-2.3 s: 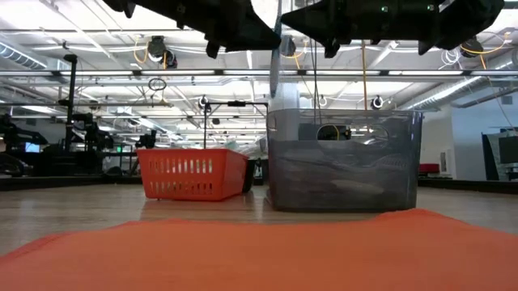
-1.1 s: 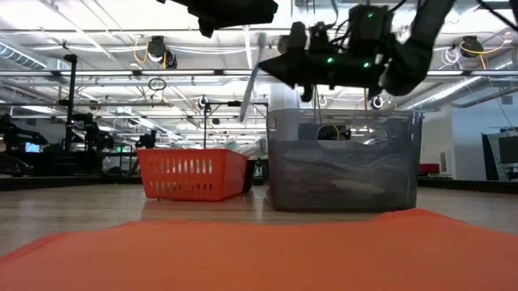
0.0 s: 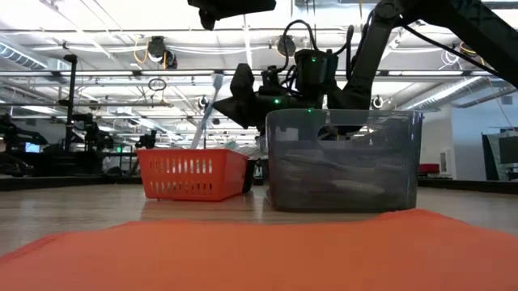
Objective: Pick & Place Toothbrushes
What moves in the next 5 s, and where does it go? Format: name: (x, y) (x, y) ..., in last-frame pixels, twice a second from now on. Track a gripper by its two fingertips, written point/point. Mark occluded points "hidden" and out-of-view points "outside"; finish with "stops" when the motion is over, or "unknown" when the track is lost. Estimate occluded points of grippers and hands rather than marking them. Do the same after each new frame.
blue and white toothbrush: (206, 116) (206, 134) (206, 152) (206, 158) hidden hidden hidden hidden hidden hidden hidden
robot's left gripper: (274, 2)/outside (274, 2)/outside (274, 2)/outside (272, 10)/(275, 2) (247, 38)/(253, 36) (221, 51)/(229, 53) (157, 107)/(158, 102) outside outside outside outside
robot's right gripper: (216, 105)/(216, 105) (212, 104)/(213, 106) (210, 103)/(215, 111) (207, 99)/(211, 106) (227, 95)/(232, 100) (260, 70)/(262, 77) (264, 62)/(264, 69) (264, 62)/(264, 70) (265, 68)/(265, 75) stops

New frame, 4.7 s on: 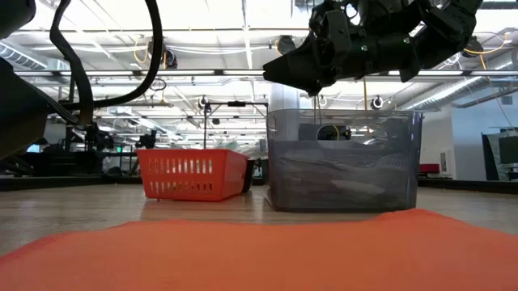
blue and white toothbrush: hidden hidden hidden (28, 78) (183, 69) (254, 40) (269, 31) (268, 33) (263, 42) (252, 61) (250, 67)
robot's left gripper: outside outside outside outside (195, 53)/(195, 53) (251, 17)/(251, 17) (263, 3)/(263, 3) (263, 12)/(263, 12) (251, 35)/(254, 29) (250, 38)/(253, 30) (245, 46)/(249, 40)
robot's right gripper: (265, 69)/(265, 76) (265, 70)/(265, 76) (265, 71)/(265, 77) (265, 71)/(265, 77) (265, 48)/(263, 59) (266, 30)/(263, 43) (264, 37)/(262, 48) (263, 49)/(262, 51) (262, 51)/(262, 52) (253, 80)/(254, 80) (244, 62)/(245, 63)

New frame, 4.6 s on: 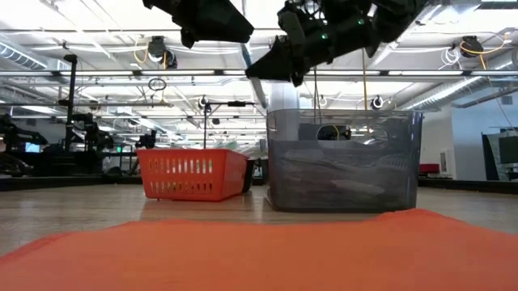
blue and white toothbrush: (249, 65) (250, 68) (251, 71) (252, 74) (253, 75) (253, 75) (257, 73) (252, 82) (227, 114) (218, 133) (226, 135)
robot's left gripper: (250, 38)/(253, 31) (239, 53)/(244, 49) (225, 56)/(228, 60) (218, 50)/(221, 57) (240, 34)/(236, 47) (251, 58)/(245, 70) (244, 64)/(244, 65) (231, 71)/(231, 71) (205, 116)/(205, 116) (196, 142)/(196, 142) (217, 145)/(217, 145)
robot's right gripper: (248, 74)/(248, 75) (247, 68)/(247, 69) (254, 86)/(254, 87) (256, 88)/(256, 89) (256, 90)/(257, 91) (256, 87)/(256, 88) (256, 87)/(256, 88) (264, 96)/(266, 106) (267, 99)/(269, 107) (270, 103)/(272, 111) (270, 103)/(273, 111)

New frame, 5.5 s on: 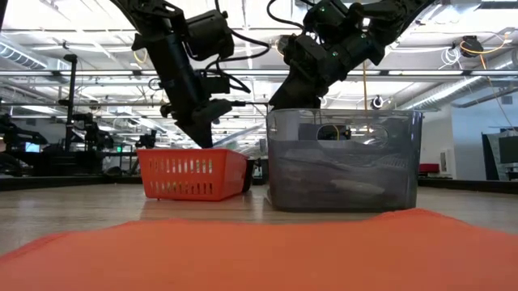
robot's left gripper: (212, 149)/(213, 149) (210, 149)/(214, 150) (211, 147)/(217, 149) (215, 127)/(220, 128) (192, 97)/(194, 97) (164, 80)/(164, 76) (145, 110)/(144, 106) (142, 122)/(141, 119) stops
robot's right gripper: (271, 103)/(273, 111) (270, 102)/(272, 110) (270, 103)/(272, 110) (281, 87)/(279, 98) (353, 62)/(349, 69) (391, 77)/(390, 78) (392, 100)/(392, 100) (393, 112)/(393, 112) (394, 113)/(394, 113) (399, 61)/(399, 61) (398, 51)/(398, 51)

